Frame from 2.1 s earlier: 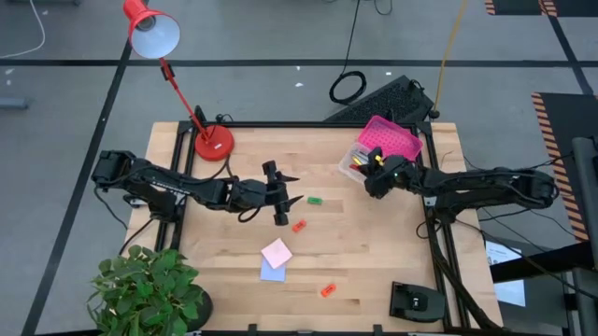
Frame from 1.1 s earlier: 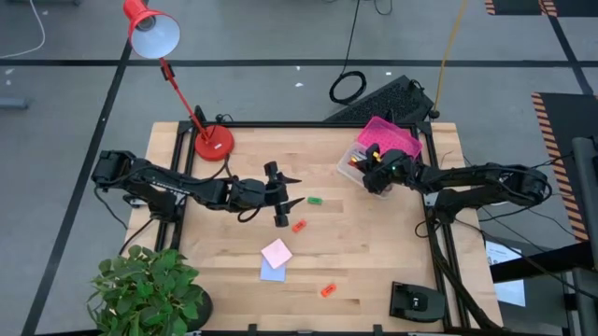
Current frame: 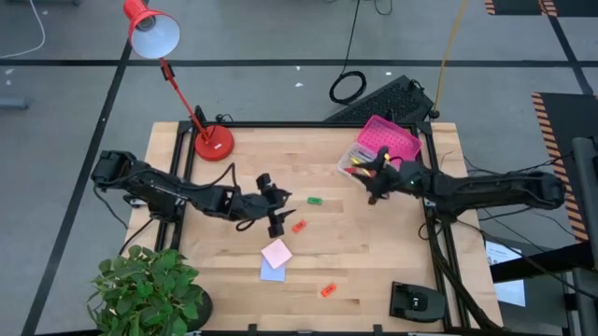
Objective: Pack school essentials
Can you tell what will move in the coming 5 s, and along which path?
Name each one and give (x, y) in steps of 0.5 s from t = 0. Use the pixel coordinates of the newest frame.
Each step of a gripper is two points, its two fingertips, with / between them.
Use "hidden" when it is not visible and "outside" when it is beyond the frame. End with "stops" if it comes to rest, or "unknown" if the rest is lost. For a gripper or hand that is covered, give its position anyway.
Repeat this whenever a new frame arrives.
robot's left gripper: (292, 195)/(296, 210) (286, 212)/(291, 226) (297, 223)/(301, 237) (294, 221)/(299, 234) (295, 223)/(298, 231) (294, 224)/(296, 229) (297, 223)/(299, 229) (301, 218)/(302, 224) (301, 221)/(301, 227) (300, 228)/(299, 234) (300, 229)/(299, 236)
robot's right gripper: (351, 171)/(352, 164) (348, 184)/(349, 178) (347, 191)/(348, 185) (347, 195)/(347, 190) (347, 195)/(347, 189) (347, 187)/(347, 181) (340, 193)/(340, 187) (333, 213)/(333, 209) (321, 228)/(320, 223) (312, 236)/(310, 231) (310, 235)/(309, 232)

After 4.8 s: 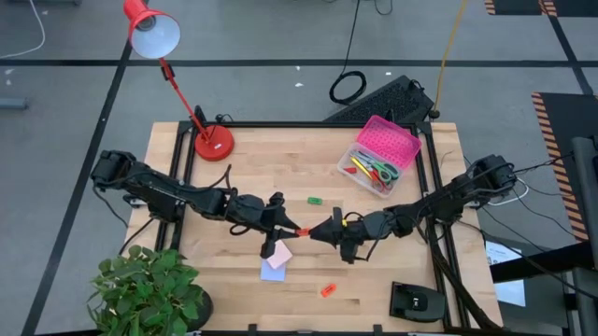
orange pencil sharpener: (303, 232) (304, 232) (304, 232) (303, 231) (305, 225) (313, 201) (341, 172) (353, 162) (354, 164) hidden (351, 169)
robot's left gripper: (300, 229)/(299, 236) (301, 230)/(300, 236) (301, 229)/(300, 236) (301, 221)/(301, 234) (290, 207)/(293, 223) (284, 216)/(287, 228) (286, 219)/(290, 231) (293, 210)/(297, 222) stops
robot's right gripper: (310, 236)/(309, 232) (309, 233)/(308, 230) (308, 232)/(308, 231) (308, 232)/(308, 231) (309, 224)/(309, 224) (314, 201)/(313, 201) (345, 170)/(345, 169) (355, 159)/(355, 158) (353, 163)/(353, 162) (352, 166)/(350, 162) (355, 164)/(353, 157)

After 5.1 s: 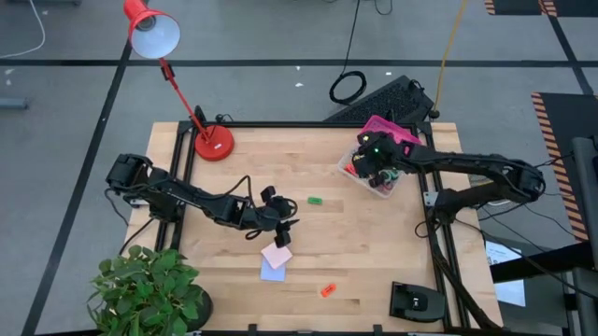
green pencil sharpener: (315, 201) (315, 201) (315, 201) (315, 201) (315, 201) (315, 201) (315, 201) (315, 203) (319, 196) (332, 177) (347, 161)
robot's right gripper: (355, 162)/(353, 155) (350, 171)/(350, 163) (339, 184)/(340, 176) (321, 201)/(323, 187) (314, 205)/(316, 192) (315, 207)/(316, 195) (315, 206)/(316, 198) (316, 204)/(316, 200) (318, 200)/(319, 195) (333, 179)/(334, 174) (348, 162)/(349, 158)

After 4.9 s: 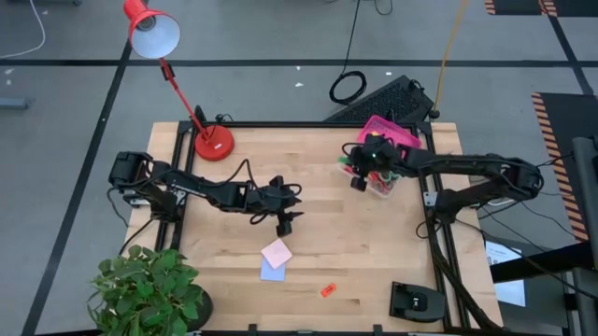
green pencil sharpener: (345, 161) (355, 164) (360, 170) (362, 174) stops
robot's left gripper: (301, 202)/(303, 213) (301, 203)/(303, 215) (301, 203)/(303, 215) (303, 203)/(305, 214) (303, 204)/(305, 216) (304, 204)/(306, 216) (303, 211)/(305, 223) (299, 224)/(302, 236) stops
robot's right gripper: (346, 163)/(347, 159) (355, 167)/(357, 162) (362, 172)/(364, 168) (364, 176)/(366, 171) (363, 177)/(366, 168) (359, 182)/(361, 172) (352, 218)/(351, 207) (346, 264)/(342, 249) (336, 291)/(330, 274) (334, 299)/(327, 284) (332, 296)/(327, 283)

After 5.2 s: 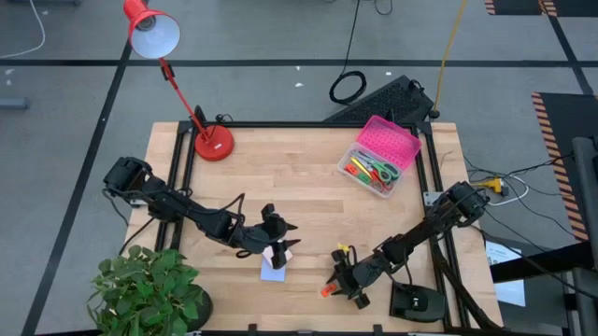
orange pencil sharpener: (328, 290) (329, 289) (330, 287) (335, 265) (339, 227) (347, 179) (356, 163) (359, 166) (359, 170) stops
robot's right gripper: (331, 294)/(327, 284) (331, 292)/(328, 286) (332, 290)/(329, 285) (336, 269)/(335, 263) (342, 233)/(342, 227) (346, 182)/(348, 176) (356, 162)/(359, 158) (359, 169)/(362, 165) (359, 173)/(361, 169) stops

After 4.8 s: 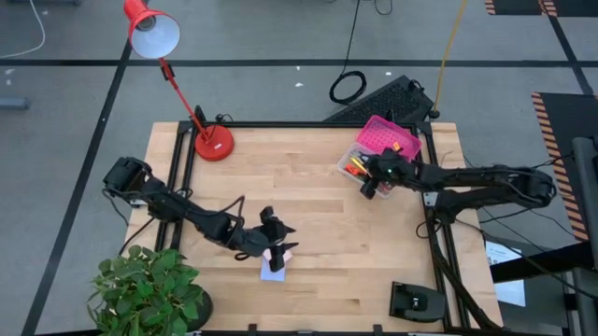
robot's left gripper: (296, 231)/(299, 243) (282, 238)/(285, 250) (268, 246)/(271, 257) (262, 259)/(264, 271) (270, 258)/(269, 270) (274, 261)/(272, 269) (275, 267)/(275, 268) (282, 263)/(282, 264) (269, 248)/(269, 250) (270, 249)/(270, 251) (272, 245)/(273, 247)
robot's right gripper: (357, 173)/(362, 165) (350, 183)/(352, 174) (335, 203)/(336, 193) (319, 225)/(318, 215) (314, 230)/(312, 220) (313, 230)/(312, 220) (313, 229)/(312, 220) (314, 235)/(312, 225) (300, 251)/(298, 241) (292, 263)/(289, 254) (293, 265)/(288, 256)

